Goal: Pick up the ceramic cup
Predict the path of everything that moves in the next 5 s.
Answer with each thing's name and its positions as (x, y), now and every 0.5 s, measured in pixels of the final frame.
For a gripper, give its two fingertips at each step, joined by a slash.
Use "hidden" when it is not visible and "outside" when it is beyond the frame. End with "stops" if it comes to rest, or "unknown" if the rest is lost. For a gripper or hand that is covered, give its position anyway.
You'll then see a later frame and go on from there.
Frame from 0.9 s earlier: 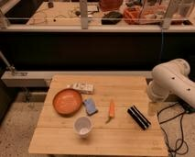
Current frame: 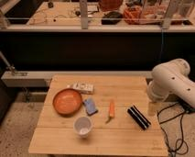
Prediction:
robot's right gripper: (151, 113)/(145, 91) (151, 113)/(145, 91) (145, 113)/(138, 91) (140, 113)/(132, 91) (133, 114)/(123, 91) (128, 114)/(117, 92) (125, 115)/(112, 94) (121, 117)/(106, 96) (115, 119)/(98, 101) (109, 122)/(90, 105) (105, 126)/(85, 111)

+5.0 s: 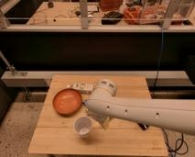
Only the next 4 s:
white ceramic cup: (83, 127) (83, 127) (83, 127) (84, 126) (84, 126) (84, 126) (84, 126) (85, 125) (85, 120)
robot's right gripper: (105, 126)/(85, 111) (103, 129)/(82, 116) (101, 130)/(80, 117) (100, 130)/(80, 118) (99, 130)/(79, 119) (99, 130)/(79, 119) (96, 129)/(82, 121) (94, 128)/(84, 122) (90, 122)/(89, 121)

